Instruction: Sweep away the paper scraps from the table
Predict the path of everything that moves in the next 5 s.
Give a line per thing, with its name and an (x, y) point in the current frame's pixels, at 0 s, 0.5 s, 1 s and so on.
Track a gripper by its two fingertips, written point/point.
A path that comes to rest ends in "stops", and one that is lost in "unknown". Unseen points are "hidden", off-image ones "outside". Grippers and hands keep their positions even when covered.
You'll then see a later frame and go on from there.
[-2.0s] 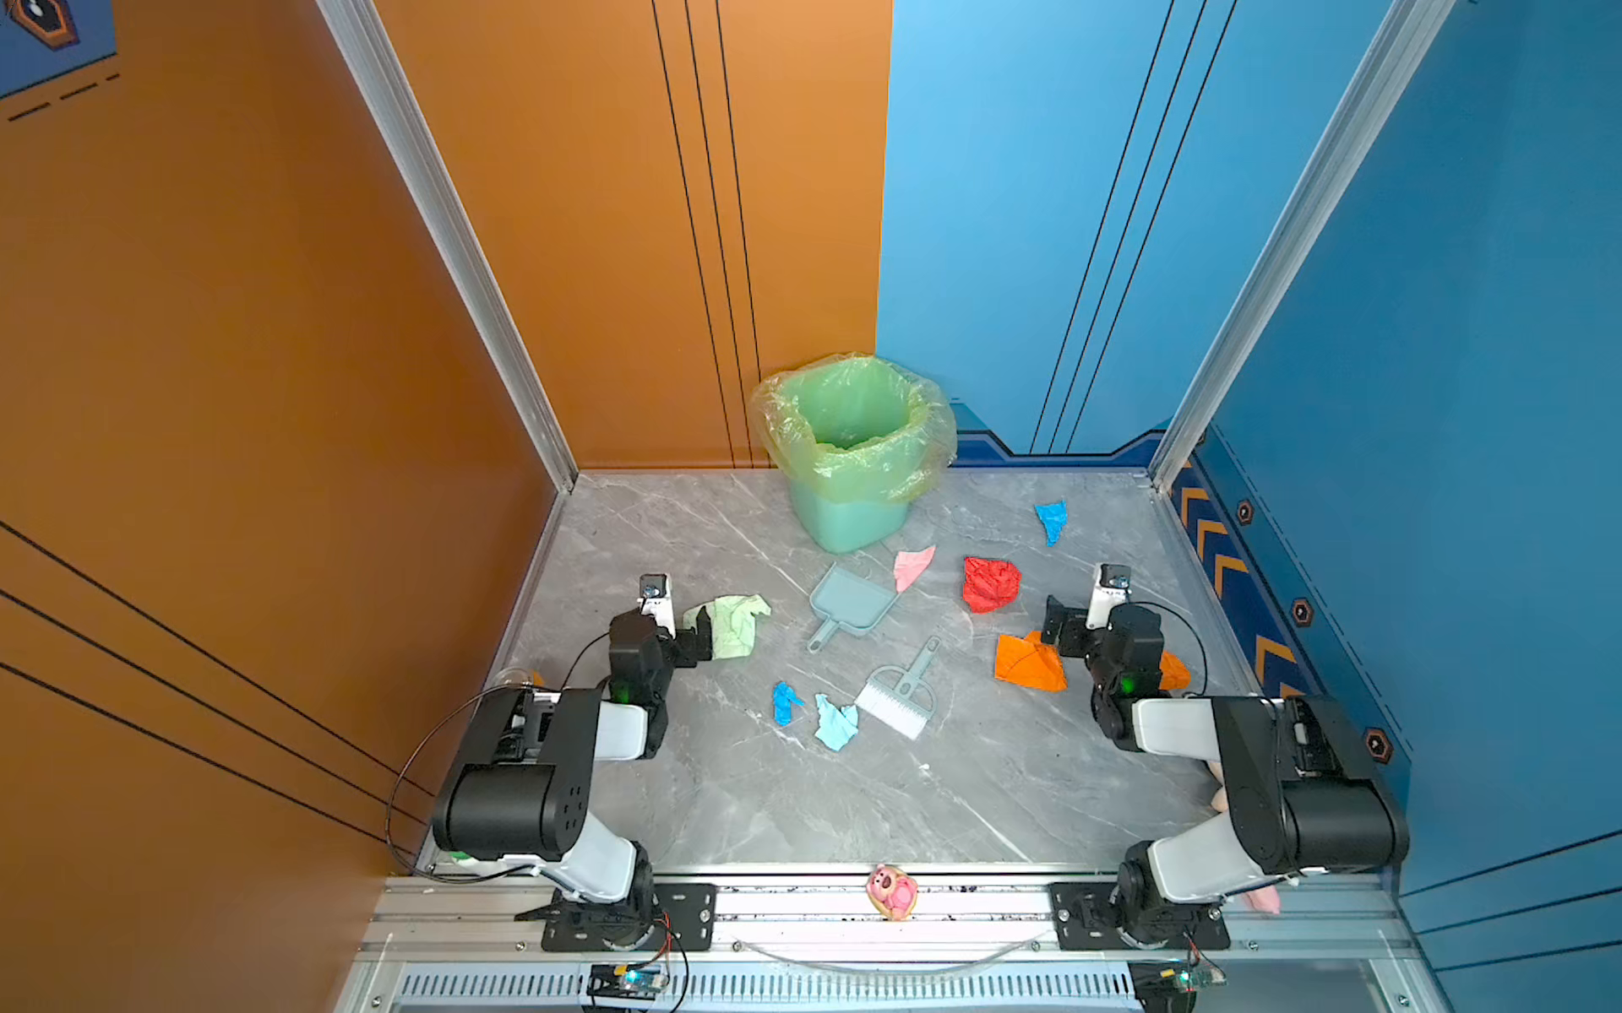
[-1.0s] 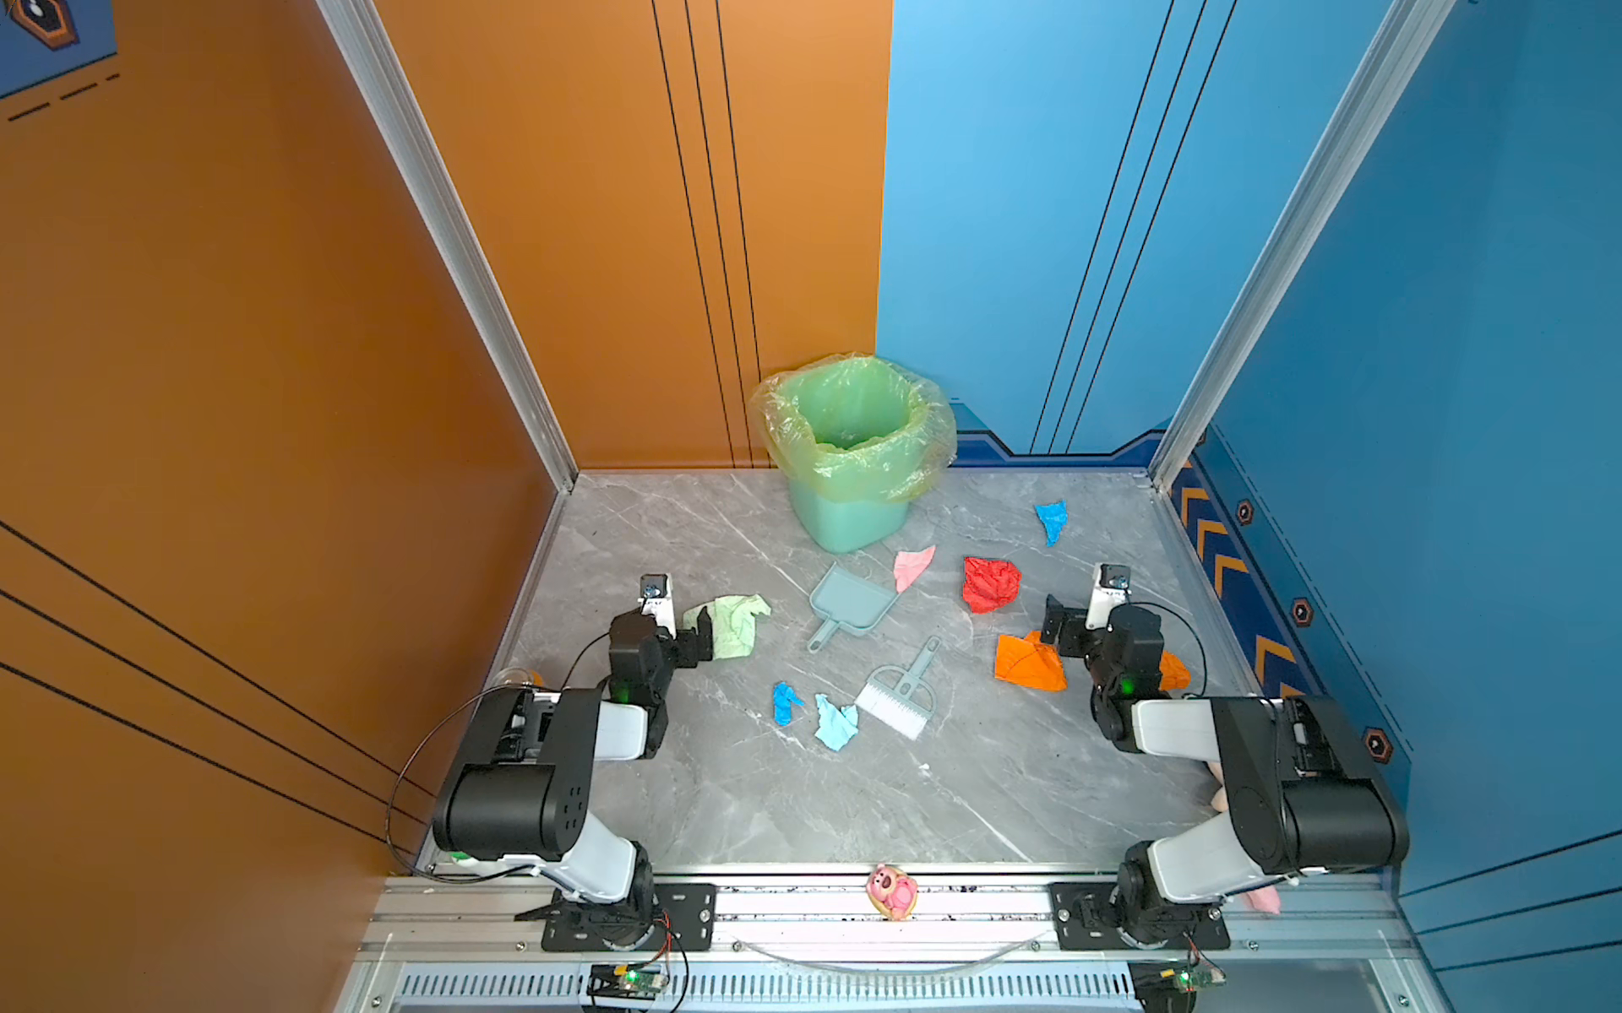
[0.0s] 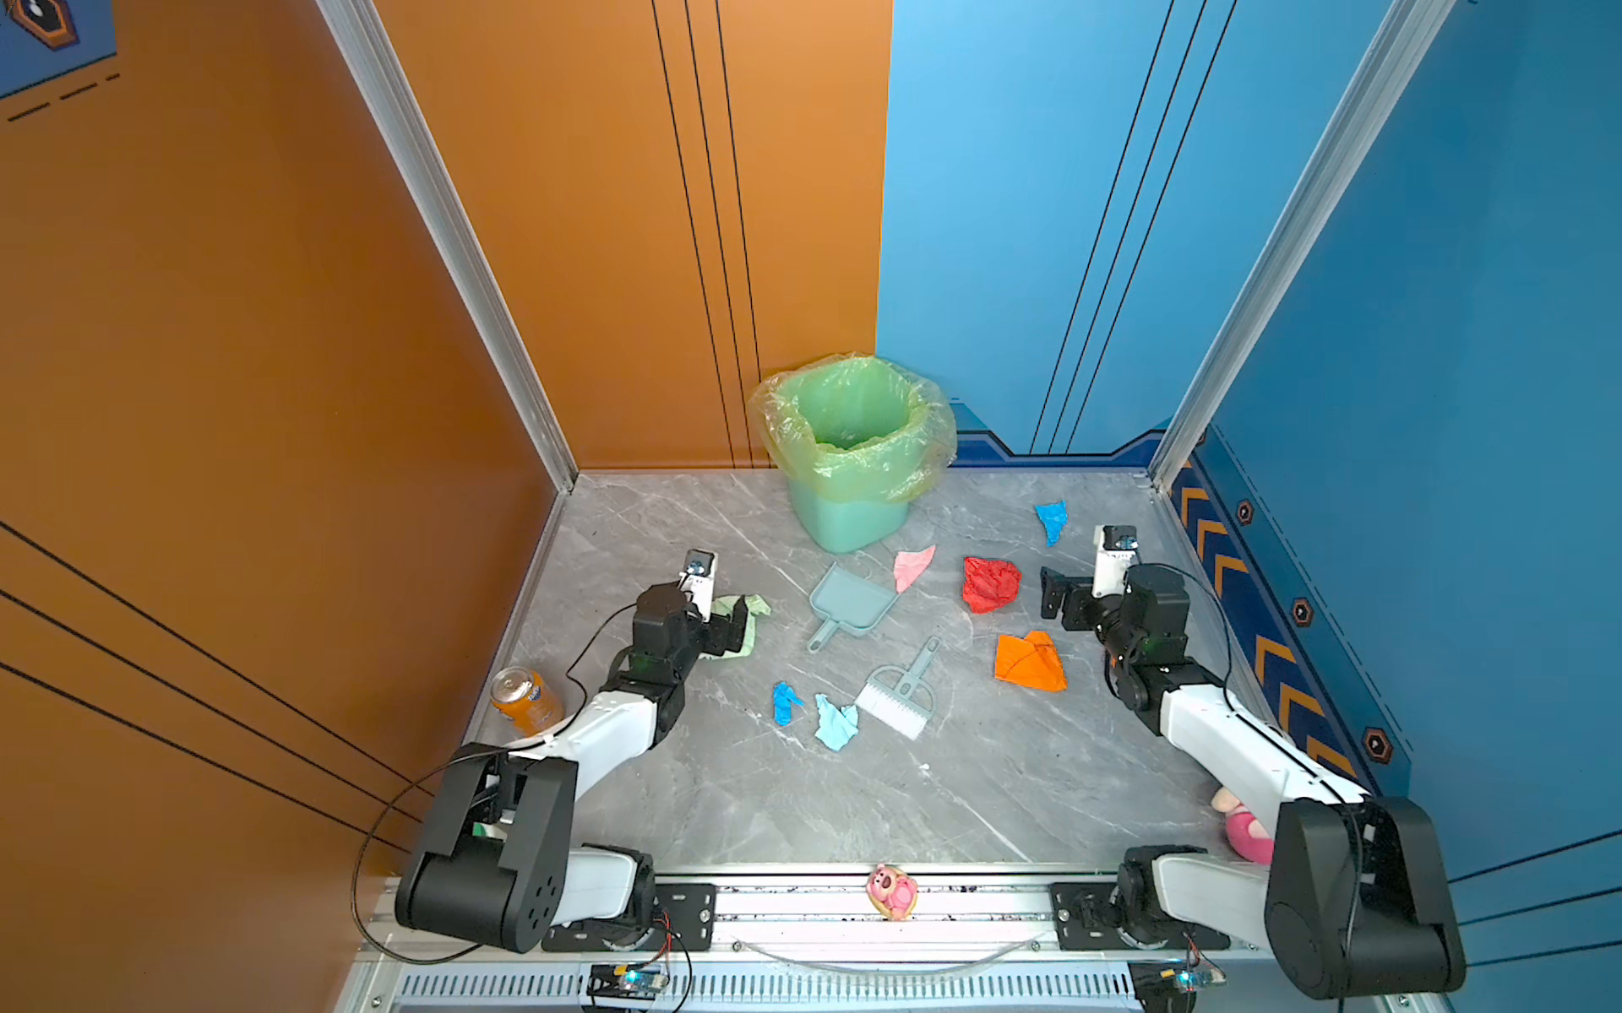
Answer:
robot's left gripper: (683, 587)/(743, 600) (737, 594)/(793, 623) (751, 599)/(810, 624) (802, 618)/(859, 649) (837, 636)/(893, 670) (850, 652)/(905, 687) (859, 656)/(915, 686) (873, 662)/(928, 693) (879, 665)/(924, 690) (883, 671)/(923, 693) (885, 677)/(920, 697)
robot's right gripper: (1042, 572)/(1105, 571) (984, 593)/(1040, 576) (967, 587)/(1023, 580) (985, 577)/(1045, 591) (995, 577)/(1053, 602) (998, 575)/(1056, 600) (1016, 573)/(1073, 601) (1026, 582)/(1082, 613) stops

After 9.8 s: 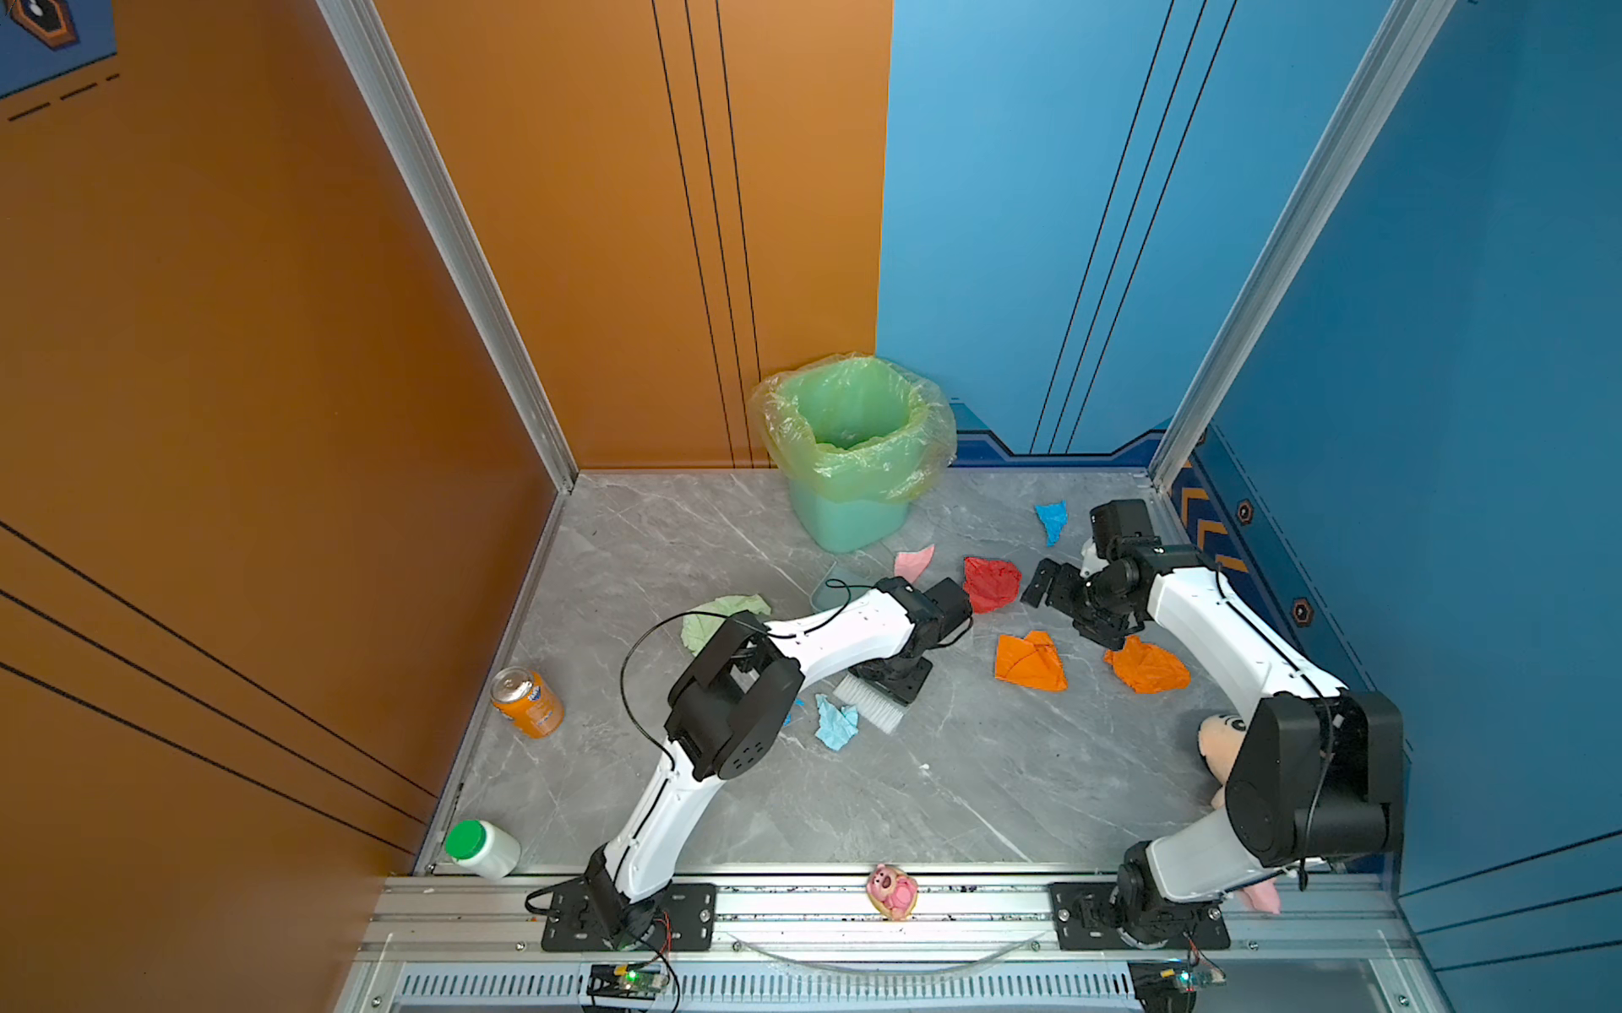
small hand brush with white bristles: (879, 691) (879, 691) (879, 691) (883, 693) (887, 694) (888, 694) (890, 694) (890, 689) (899, 686) (909, 679) (916, 680)
robot's left gripper: (865, 675)/(894, 692) (869, 676)/(898, 694) (868, 678)/(902, 698) (877, 684)/(902, 698) (883, 688)/(902, 698) (885, 687)/(900, 695) (886, 685)/(900, 694) (884, 680)/(896, 690) (905, 675)/(917, 686) (908, 669)/(917, 680) (918, 670)/(925, 680)
robot's right gripper: (1024, 599)/(1079, 630) (1024, 599)/(1079, 630) (1023, 599)/(1079, 630) (1022, 600)/(1077, 632) (1021, 601)/(1077, 632) (1020, 602)/(1075, 633) (1005, 601)/(1059, 622) (994, 608)/(1044, 611) (976, 632)/(1017, 615) (961, 652)/(993, 626) (946, 645)/(969, 617)

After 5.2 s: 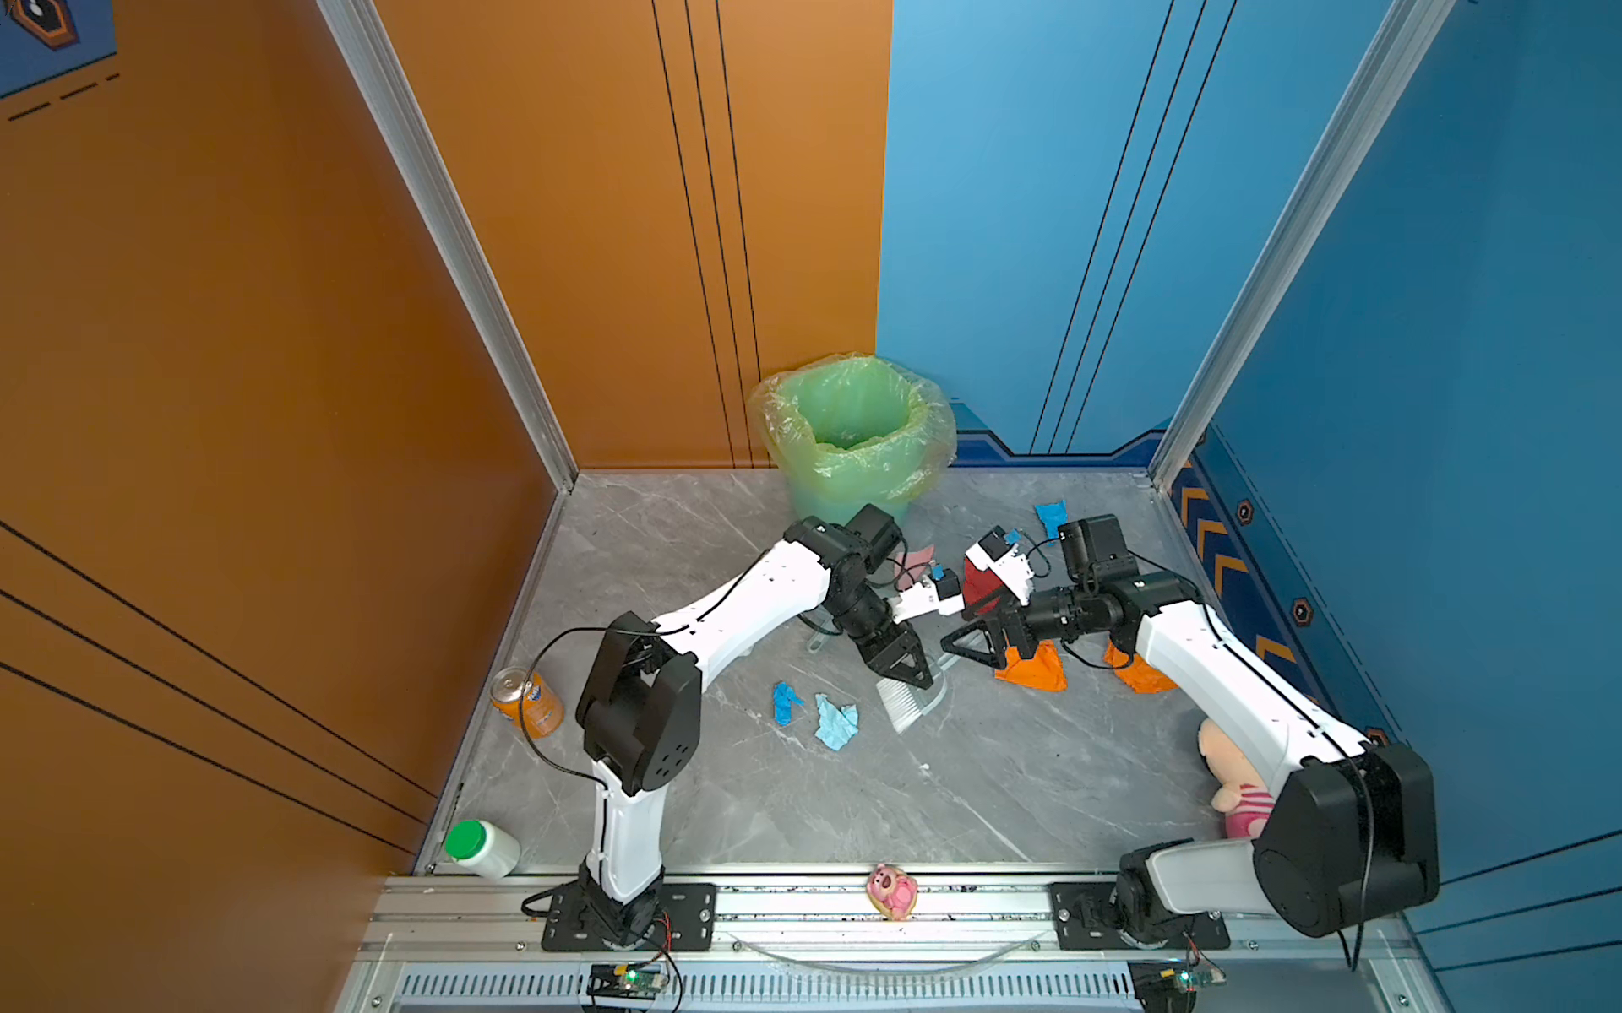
small hand brush with white bristles: (920, 684) (916, 682) (915, 681) (915, 681) (915, 679) (915, 679) (915, 681) (915, 679) (915, 676) (933, 656) (940, 610)
robot's left gripper: (920, 675)/(927, 684) (919, 669)/(924, 677) (918, 667)/(923, 675) (919, 667)/(923, 674) (919, 665)/(923, 672) (920, 665)/(923, 672) (920, 665)/(923, 673) (919, 663)/(922, 670) (893, 640)/(912, 666) (826, 610)/(867, 644) (763, 619)/(819, 636)
robot's right gripper: (943, 644)/(962, 617) (936, 650)/(947, 628) (934, 654)/(942, 633) (933, 653)/(938, 637) (933, 649)/(938, 637) (933, 646)/(935, 639) (932, 646)/(933, 642) (931, 643)/(932, 639) (933, 640)/(934, 636) (952, 624)/(956, 621) (958, 583)/(967, 581)

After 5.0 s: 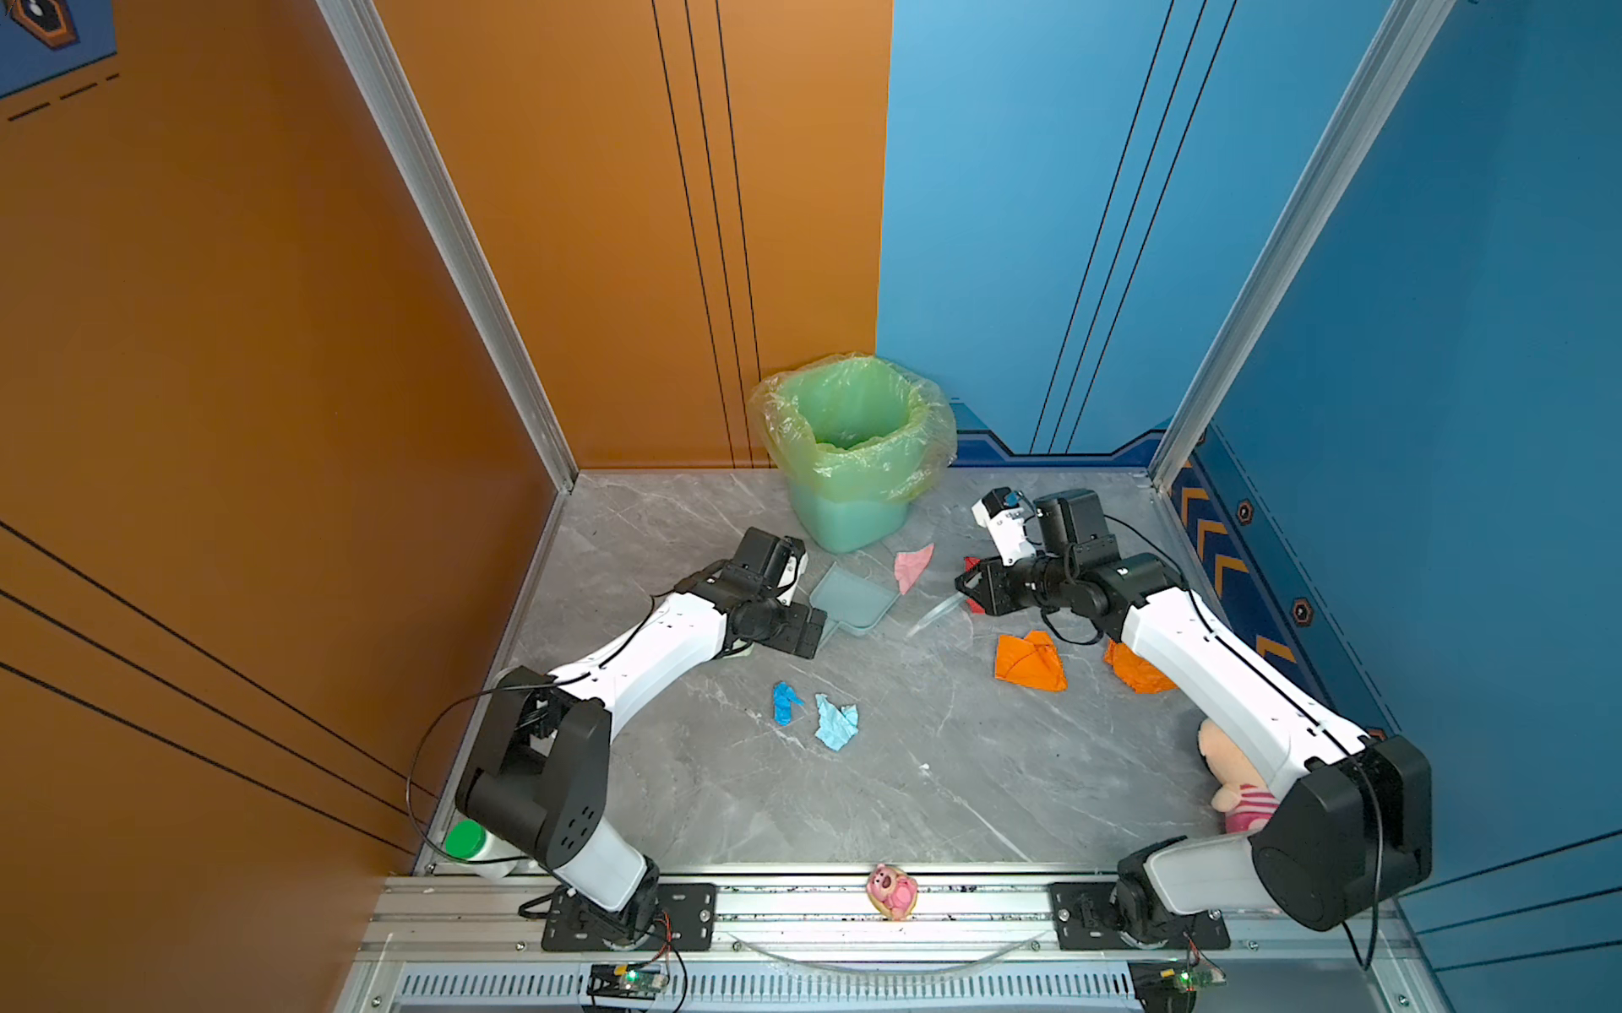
small hand brush with white bristles: (940, 610) (958, 577) (964, 570) (972, 570) (978, 570) (978, 572) (978, 570) (973, 568) (938, 585) (873, 635) (812, 695)
grey-green dustpan: (849, 603) (849, 603) (852, 603) (854, 602) (857, 600) (857, 600) (853, 600) (852, 602) (839, 593) (798, 613) (760, 622)
robot's left gripper: (763, 619)/(819, 636) (776, 625)/(832, 645) (793, 623)/(838, 638) (807, 623)/(840, 634) (817, 628)/(845, 638) (820, 630)/(839, 637) (824, 632)/(835, 636) (824, 634)/(835, 638) (802, 625)/(814, 629) (749, 652)/(763, 654) (719, 667)/(733, 668)
robot's right gripper: (958, 583)/(967, 581) (982, 553)/(993, 553) (988, 550)/(999, 550) (996, 550)/(1006, 551) (1002, 551)/(1013, 552) (1002, 553)/(1013, 554) (1001, 552)/(1013, 553) (999, 548)/(1010, 549) (959, 561)/(968, 558) (881, 629)/(885, 620) (809, 690)/(811, 680)

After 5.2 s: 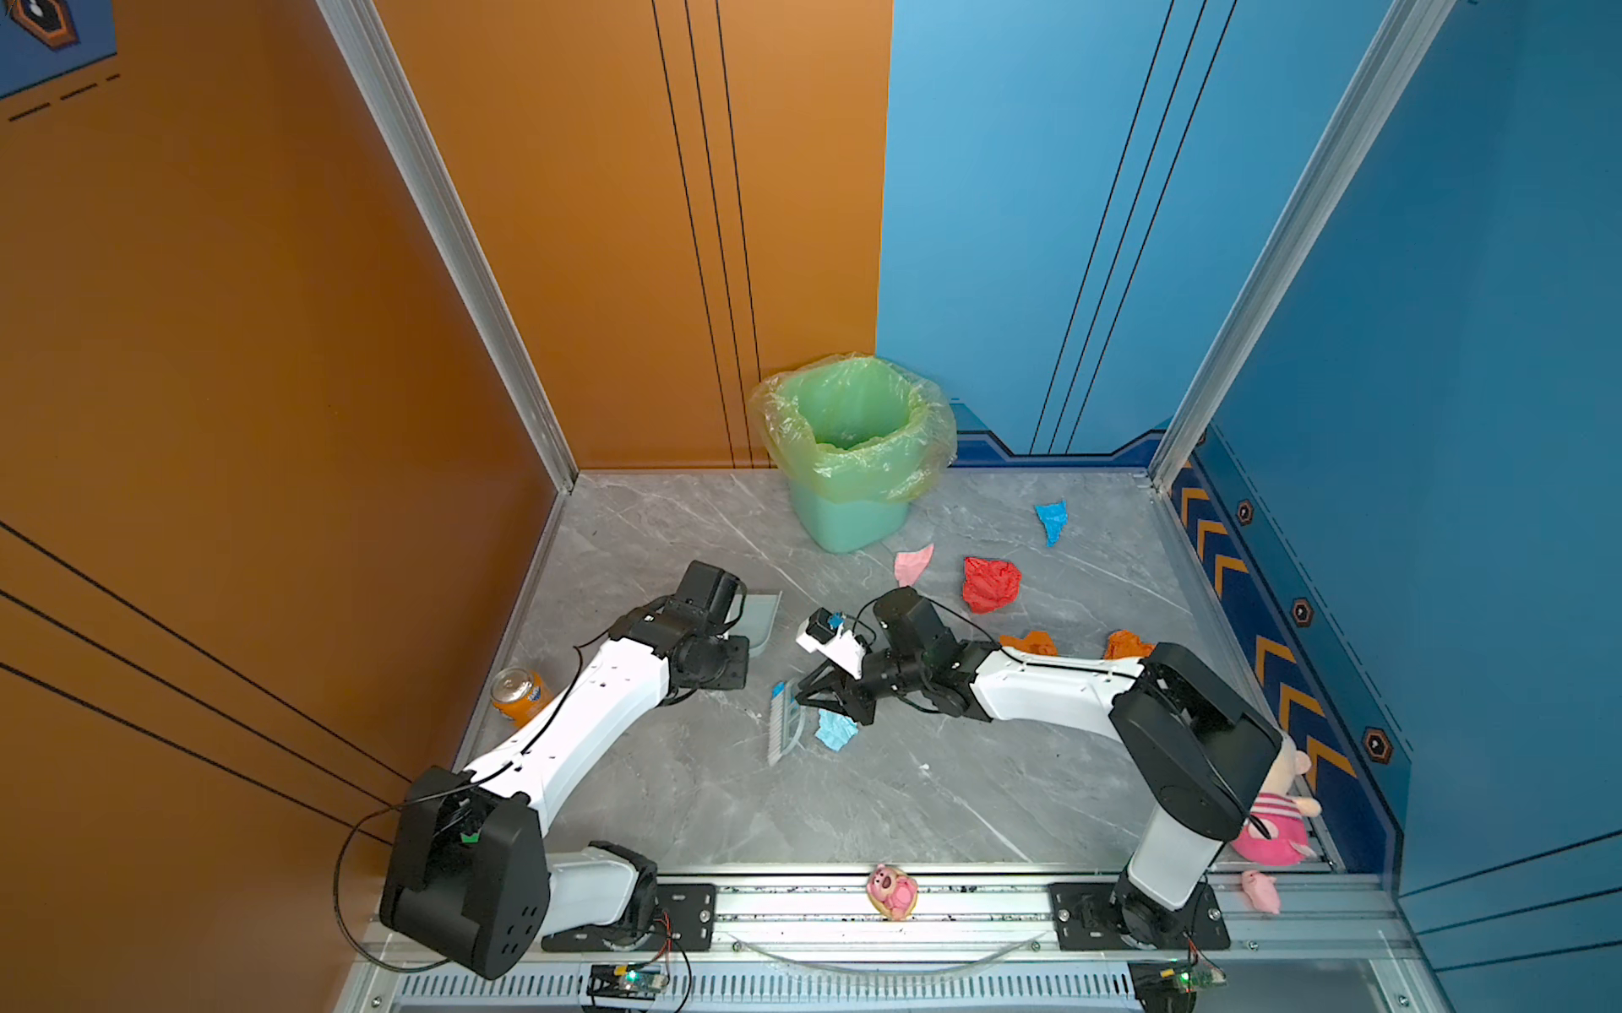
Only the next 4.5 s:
small hand brush with white bristles: (788, 719) (833, 678) (867, 665) (847, 726) (866, 683) (889, 632) (911, 588) (905, 578) (901, 587) (900, 593)
grey-green dustpan: (745, 626) (758, 629) (776, 633) (784, 633) (788, 635) (805, 646) (839, 672) (854, 692) stops
small blue paper scrap: (786, 702) (816, 681) (850, 664) (854, 661) (867, 635) (877, 610) stops
light blue paper scrap: (836, 722) (836, 718) (836, 714) (838, 705) (859, 662) (879, 636) stops
robot's left gripper: (717, 669)/(731, 669) (719, 670)/(733, 670) (748, 669)/(761, 672) (750, 669)/(764, 672) (751, 670)/(764, 672) (766, 677)/(779, 681) (793, 700)/(805, 707) (814, 714)/(825, 722) stops
robot's right gripper: (799, 698)/(801, 688) (860, 653)/(864, 645) (886, 627)/(891, 619) (850, 717)/(852, 708) (877, 653)/(882, 645) (905, 600)/(912, 594) (931, 562)/(941, 562) (921, 542)/(932, 544) (914, 561)/(925, 562) (913, 583)/(924, 584)

